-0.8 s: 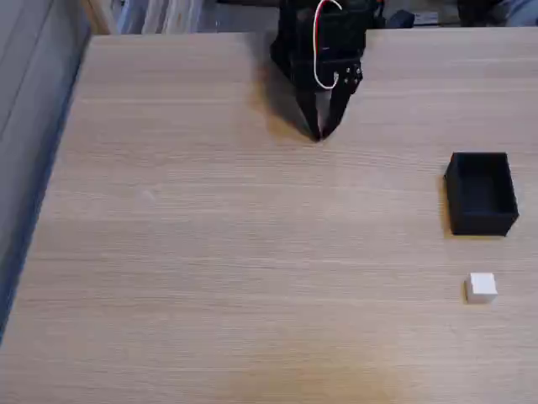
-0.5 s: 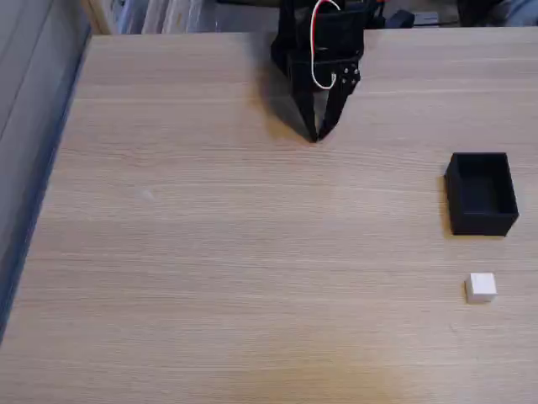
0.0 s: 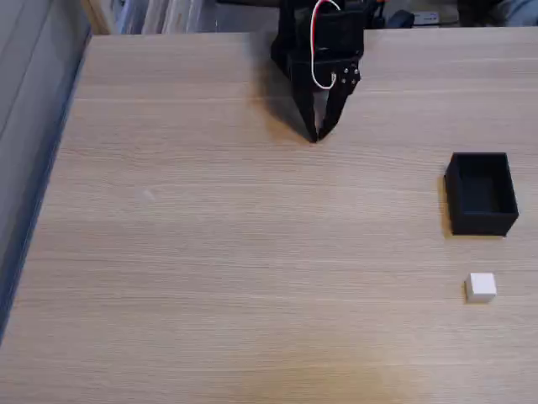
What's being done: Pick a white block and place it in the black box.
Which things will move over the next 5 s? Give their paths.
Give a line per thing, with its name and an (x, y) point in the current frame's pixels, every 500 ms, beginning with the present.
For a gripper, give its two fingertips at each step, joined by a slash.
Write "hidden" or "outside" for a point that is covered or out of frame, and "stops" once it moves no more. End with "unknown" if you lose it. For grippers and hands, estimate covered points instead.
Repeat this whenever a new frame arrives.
gripper: (318, 138)/(318, 138) (319, 138)/(319, 138) (318, 138)/(318, 138) (320, 139)/(320, 139) (353, 126)/(369, 124) (396, 128)/(440, 123) (436, 163)/(483, 160) (453, 204)/(501, 204) (485, 244)/(535, 243) (469, 259)/(519, 258) (463, 273)/(512, 273)

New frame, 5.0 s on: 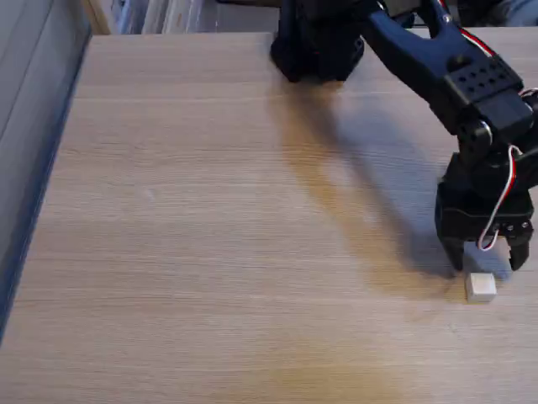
white block: (481, 288) (481, 288) (481, 288) (479, 267) (477, 247) (485, 210) (507, 147) (509, 160) (472, 206) (486, 209) (486, 209)
gripper: (463, 273)/(512, 273) (467, 285)/(516, 286) (466, 293)/(507, 293) (463, 297)/(490, 297) (459, 290)/(476, 290) (466, 201)/(484, 198) (496, 151)/(512, 145) (501, 173)/(517, 167) (492, 186)/(520, 177) (458, 170)/(458, 170) (366, 157)/(366, 157)

